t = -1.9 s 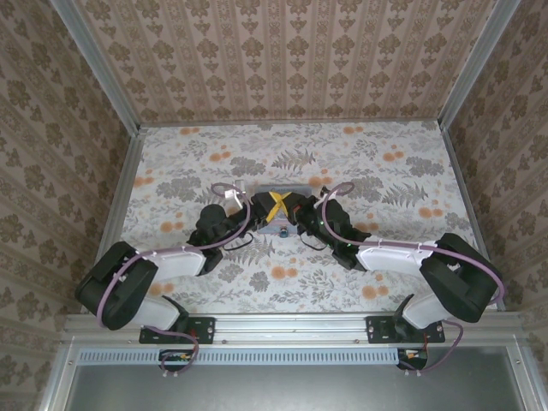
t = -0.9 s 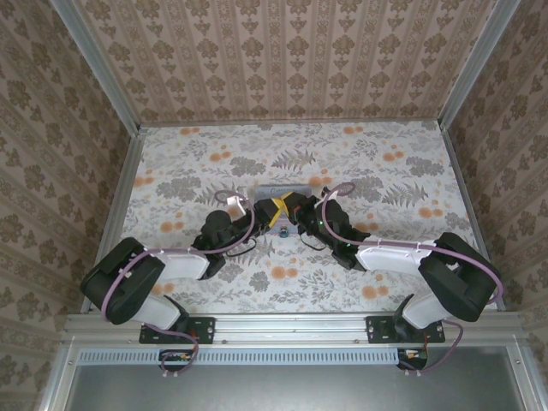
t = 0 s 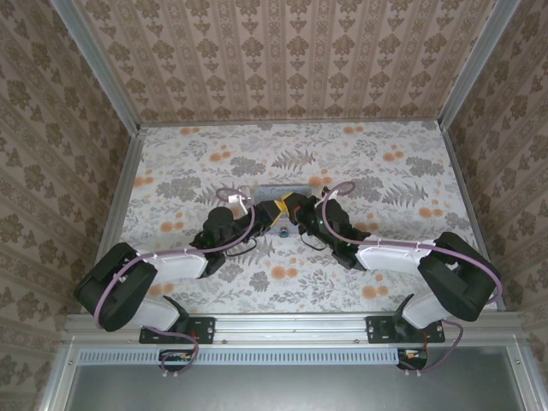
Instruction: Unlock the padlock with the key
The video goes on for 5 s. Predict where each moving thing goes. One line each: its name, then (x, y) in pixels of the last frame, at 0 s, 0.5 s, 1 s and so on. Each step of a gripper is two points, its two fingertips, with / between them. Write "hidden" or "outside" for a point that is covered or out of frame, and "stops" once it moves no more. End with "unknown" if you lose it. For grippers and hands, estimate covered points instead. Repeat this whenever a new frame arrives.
small silver key: (280, 200) (279, 199) (279, 199) (281, 206) (283, 214) (282, 212) (282, 213) (282, 213) (282, 212) (288, 219) (299, 224)
robot's left gripper: (281, 210)/(283, 206) (285, 207)/(285, 207) (274, 198)/(274, 198) (275, 209)/(275, 209) (277, 216)/(277, 216) (279, 213)/(279, 213) (279, 214)/(279, 214) (280, 213)/(280, 213) (279, 213)/(279, 213) (253, 197)/(260, 192) (244, 210)/(254, 202)
robot's right gripper: (283, 198)/(283, 199) (285, 199)/(285, 201) (316, 190)/(319, 202) (300, 189)/(305, 193) (286, 202)/(289, 204) (283, 208)/(285, 209) (284, 211)/(285, 211) (283, 211)/(284, 212) (282, 212)/(282, 213) (290, 221)/(290, 221) (304, 222)/(305, 222)

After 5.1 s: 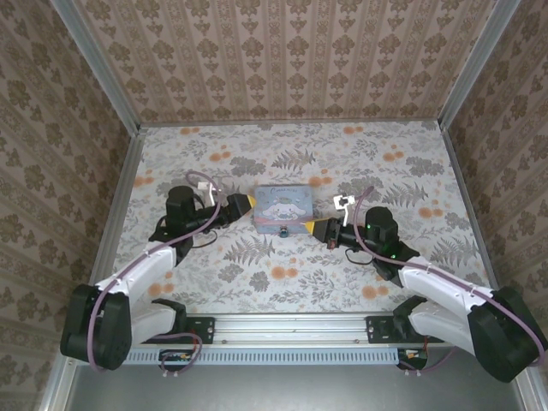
small silver key: (302, 224) (299, 226) (296, 223) (295, 222) (291, 223) (288, 222) (284, 222) (283, 222) (278, 268) (278, 268) hidden
robot's left gripper: (244, 210)/(254, 202) (251, 216)/(262, 206) (267, 214)/(274, 201) (263, 208)/(268, 194) (273, 219)/(278, 206) (278, 216)/(283, 204) (284, 216)/(286, 210) (285, 212)/(285, 212) (274, 200)/(274, 200) (256, 196)/(259, 193) (225, 211)/(235, 199)
robot's right gripper: (306, 225)/(307, 224) (304, 229)/(304, 229) (299, 222)/(299, 222) (298, 219)/(298, 218) (295, 220)/(295, 220) (287, 223)/(288, 223) (285, 223)/(286, 222) (284, 221)/(285, 220) (306, 207)/(322, 200) (297, 237)/(310, 235) (276, 268)/(292, 262)

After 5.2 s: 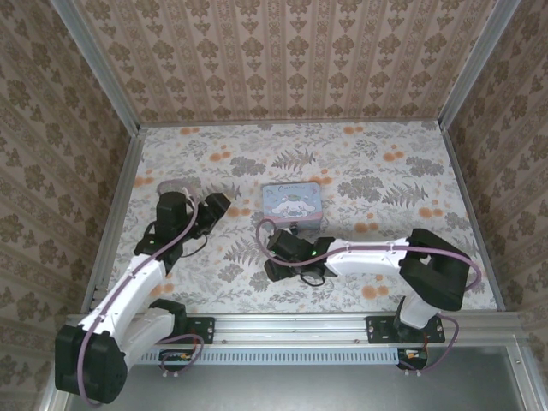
robot's left gripper: (219, 213)/(229, 201) (216, 217)/(224, 204) (216, 218)/(224, 204) (223, 220)/(230, 208) (271, 224)/(278, 218) (279, 227)/(287, 221) (272, 224)/(281, 213) (277, 226)/(285, 216) (281, 224)/(284, 220) (283, 222)/(283, 222) (272, 211)/(272, 211)
robot's right gripper: (272, 268)/(288, 261) (272, 270)/(286, 263) (273, 266)/(273, 265) (288, 253)/(288, 253) (286, 239)/(286, 239) (292, 239)/(293, 239) (292, 238)/(292, 238) (285, 235)/(285, 234) (283, 232)/(284, 231) (282, 230)/(283, 229) (302, 221)/(318, 214)

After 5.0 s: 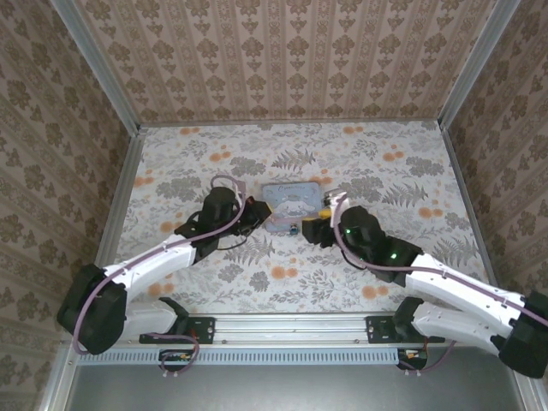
small silver key: hidden (269, 191) (270, 186) (271, 186) (270, 186) (266, 186) (264, 202) (289, 237) hidden hidden hidden
robot's left gripper: (272, 210)/(272, 210) (267, 190)/(267, 190) (267, 186)/(267, 186) (268, 185)/(268, 185) (268, 184)/(268, 184) (251, 187)/(259, 184) (247, 203)/(257, 199) (273, 239)/(288, 240) (287, 236)/(301, 240) (289, 233)/(302, 239) (285, 228)/(299, 235)
robot's right gripper: (303, 220)/(318, 214) (286, 206)/(293, 212) (279, 192)/(280, 201) (270, 191)/(269, 198) (269, 194)/(268, 195) (282, 202)/(282, 202) (299, 212)/(299, 212) (314, 200)/(315, 200) (307, 181)/(307, 181) (303, 185)/(304, 186) (303, 187)/(304, 188)

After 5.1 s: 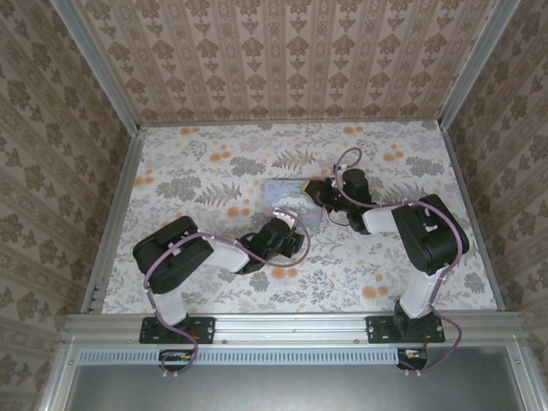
robot's left gripper: (285, 228)/(299, 235) (292, 224)/(305, 227) (292, 222)/(303, 222) (294, 223)/(304, 223) (292, 221)/(301, 219) (292, 222)/(300, 219) (293, 220)/(298, 218) (293, 221)/(301, 218) (299, 222)/(299, 222) (298, 220)/(305, 217) (302, 220)/(309, 216)

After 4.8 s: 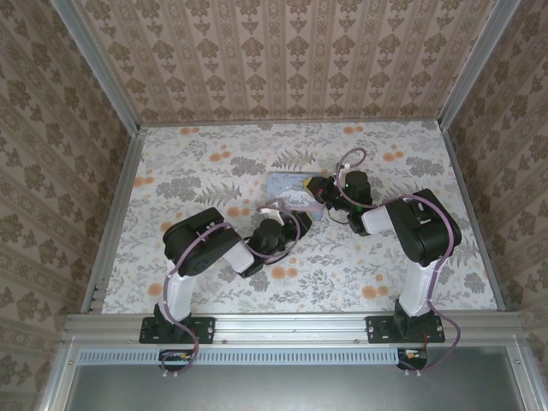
robot's left gripper: (301, 219)/(309, 216) (301, 219)/(307, 216) (300, 218)/(302, 218) (291, 222)/(292, 221) (287, 224)/(287, 223) (293, 222)/(293, 221) (296, 223)/(297, 222) stops
robot's right gripper: (304, 184)/(304, 184) (304, 184)/(304, 184) (304, 183)/(304, 184) (309, 193)/(309, 193) (322, 228)/(322, 228) (312, 247)/(312, 248) (307, 240)/(307, 241) (310, 230)/(310, 231) (311, 235)/(311, 235) (307, 229)/(307, 230) (305, 229)/(306, 229)

